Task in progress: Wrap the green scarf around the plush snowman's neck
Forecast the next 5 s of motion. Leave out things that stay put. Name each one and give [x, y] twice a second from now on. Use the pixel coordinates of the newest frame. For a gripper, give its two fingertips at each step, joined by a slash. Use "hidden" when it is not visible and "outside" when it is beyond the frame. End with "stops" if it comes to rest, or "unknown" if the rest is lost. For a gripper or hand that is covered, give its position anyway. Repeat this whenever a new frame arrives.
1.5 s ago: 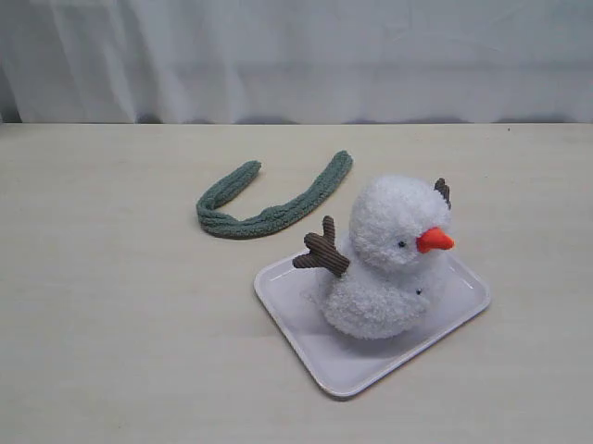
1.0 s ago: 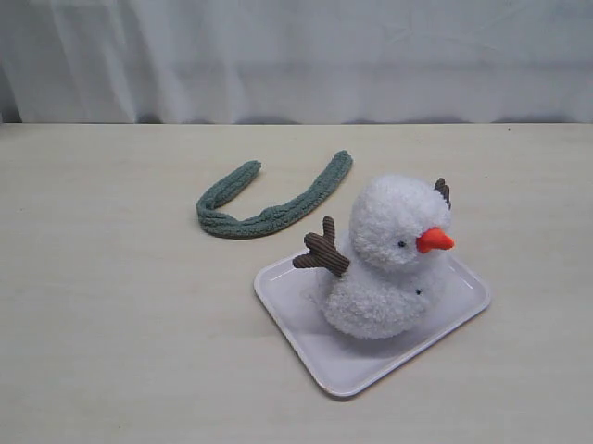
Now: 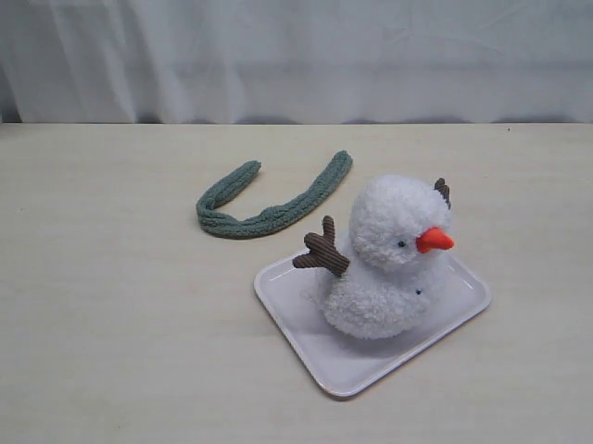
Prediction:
green scarf: [270, 202] [270, 202] [270, 202] [270, 202] [270, 202] [270, 202] [270, 202] [270, 202] [261, 192] [251, 155] [240, 110]
robot's right gripper: outside outside outside [519, 74]/[579, 74] [296, 71]/[346, 49] [204, 184]/[243, 152] [218, 233]/[242, 194] [230, 242]/[246, 202] [229, 221]/[230, 218] [204, 146]/[205, 142] [239, 66]/[242, 61]

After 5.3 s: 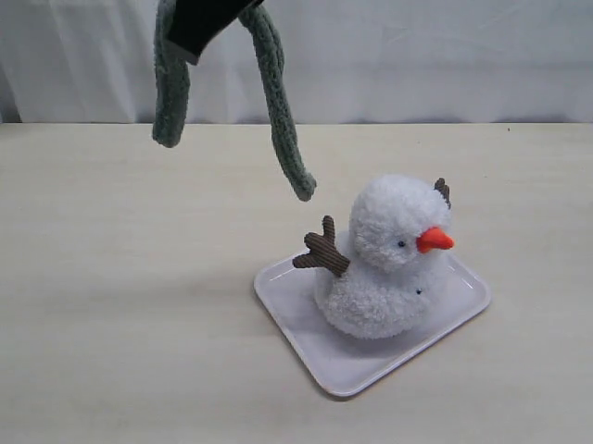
green scarf: [229, 76] [255, 46] [388, 78] [454, 129] [422, 178] [406, 185] [392, 190] [386, 173] [398, 171] [412, 146] [412, 165]
robot's right gripper: outside outside outside [530, 36]/[533, 29] [424, 115]/[426, 109] [411, 113]/[412, 108] [352, 142]/[353, 137] [360, 119]/[361, 114] [407, 92]/[410, 87] [428, 93]/[431, 87] [476, 32]/[480, 25]

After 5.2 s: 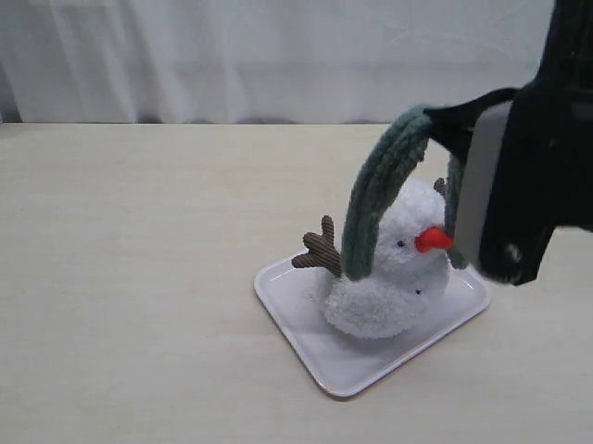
green scarf: [410, 185] [423, 231] [415, 233] [410, 246] [405, 246] [404, 250] [403, 246] [400, 245] stops
robot's right gripper: [432, 119]/[433, 112] [428, 176]/[426, 171] [406, 161]/[404, 156] [388, 186]/[385, 182] [385, 173]/[377, 148] [379, 189]/[381, 128] [388, 173]/[423, 128] [358, 168]/[395, 132] [378, 168]/[421, 135] [458, 167]/[499, 144] [465, 251]/[509, 218]

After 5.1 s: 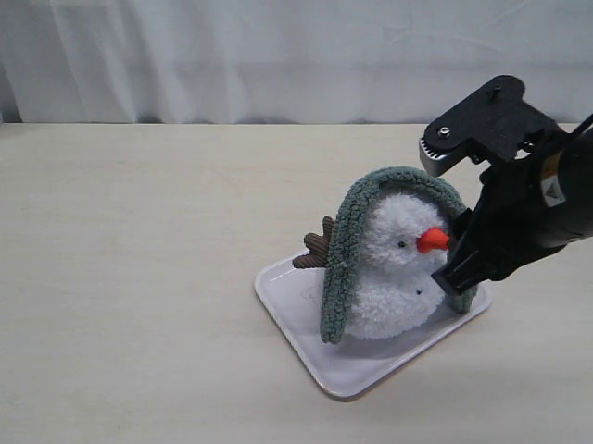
green scarf: [398, 244] [398, 244] [398, 244] [400, 222] [397, 228] [396, 242] stops
robot's right gripper: [452, 248]/[492, 216] [450, 224]/[483, 195] [443, 214]/[455, 203] [450, 150]/[453, 147] [417, 154]/[420, 150] [414, 186]/[420, 177] [428, 185]/[458, 151] [322, 306]/[346, 274] [379, 412]/[382, 408] [358, 431]/[360, 428] [319, 406]/[321, 403]

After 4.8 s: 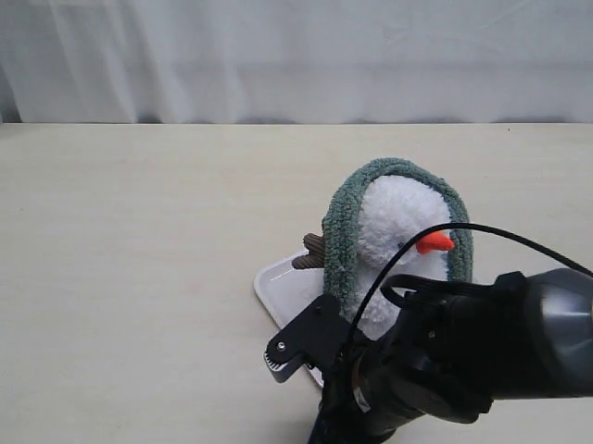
green scarf: [395, 241] [395, 238] [391, 235] [387, 233] [366, 218] [361, 215] stops
white plush snowman: [384, 261] [385, 258] [381, 255] [378, 251] [363, 234] [359, 230] stops
white rectangular tray: [372, 303] [372, 301] [370, 297] [367, 293] [356, 276] stops
robot's right gripper: [335, 424]/[338, 421] [309, 386]/[311, 382] [361, 399]/[364, 396] [352, 402]/[355, 399] [300, 352]/[302, 350] [320, 272]/[323, 270] [461, 145]/[465, 144] [411, 169]/[438, 162] [409, 175]/[420, 172] [410, 160]/[413, 159] [397, 174]/[400, 174]

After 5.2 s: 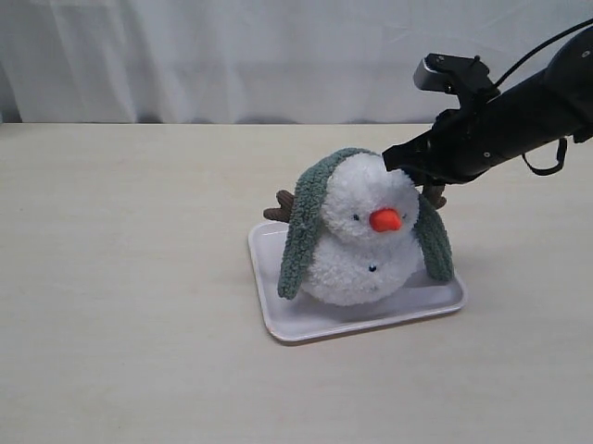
green scarf: [361, 217] [361, 220] [361, 219] [361, 219] [360, 224] [354, 237] [359, 237] [359, 237] [359, 237] [357, 236] [355, 234]
robot's right gripper: [396, 179]/[398, 179] [397, 173]/[422, 170] [430, 175]/[458, 166] [422, 249]/[454, 230] [427, 250]/[430, 249] [402, 272]/[415, 270] [401, 274]/[429, 271] [264, 293]/[311, 262] [270, 251]/[321, 236] [265, 249]/[307, 239] [285, 245]/[289, 244]

